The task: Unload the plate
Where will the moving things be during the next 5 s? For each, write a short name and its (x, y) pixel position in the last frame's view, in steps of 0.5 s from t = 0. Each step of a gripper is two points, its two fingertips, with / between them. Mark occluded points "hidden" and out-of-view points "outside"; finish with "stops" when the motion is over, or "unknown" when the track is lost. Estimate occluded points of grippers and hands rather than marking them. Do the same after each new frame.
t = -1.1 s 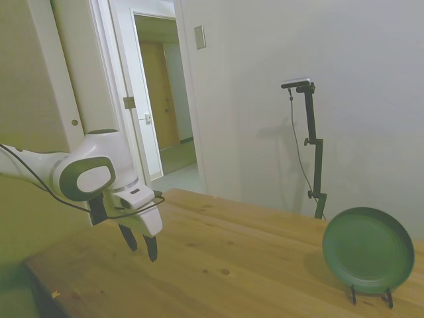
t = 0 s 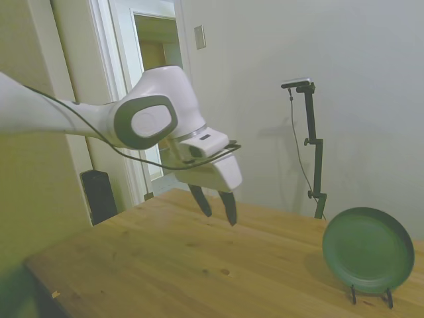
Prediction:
green plate: (368, 250) (368, 250) (368, 250) (368, 250) (368, 250) (368, 250) (368, 250) (365, 249) (363, 246) (360, 237) (347, 226)
black wire plate stand: (368, 267) (368, 267) (368, 267) (368, 267) (368, 267) (368, 267) (367, 267) (363, 265) stops
gripper: (236, 222)/(214, 214) (278, 212)/(252, 205) (317, 212)/(290, 204) (346, 216)/(317, 208) (344, 227)/(316, 217) (346, 232)/(317, 221) (332, 236)/(312, 227) (325, 234)/(319, 231) (323, 230)/(323, 230) (322, 219)/(322, 219) (314, 206)/(314, 206)

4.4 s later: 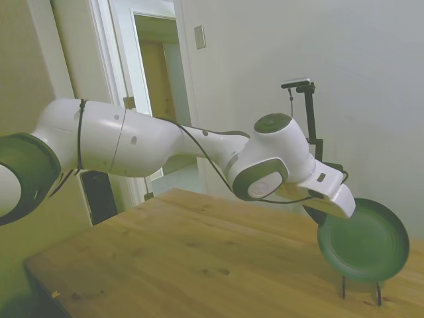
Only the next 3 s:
green plate: (363, 240) (349, 228) (336, 216) (313, 219) (276, 244) (263, 262) (266, 277)
gripper: (323, 223)/(323, 223) (316, 207)/(316, 207) (300, 192)/(300, 192) (281, 171)/(281, 171) (242, 210)/(242, 210) (236, 243)/(236, 243) (239, 257)/(239, 257)

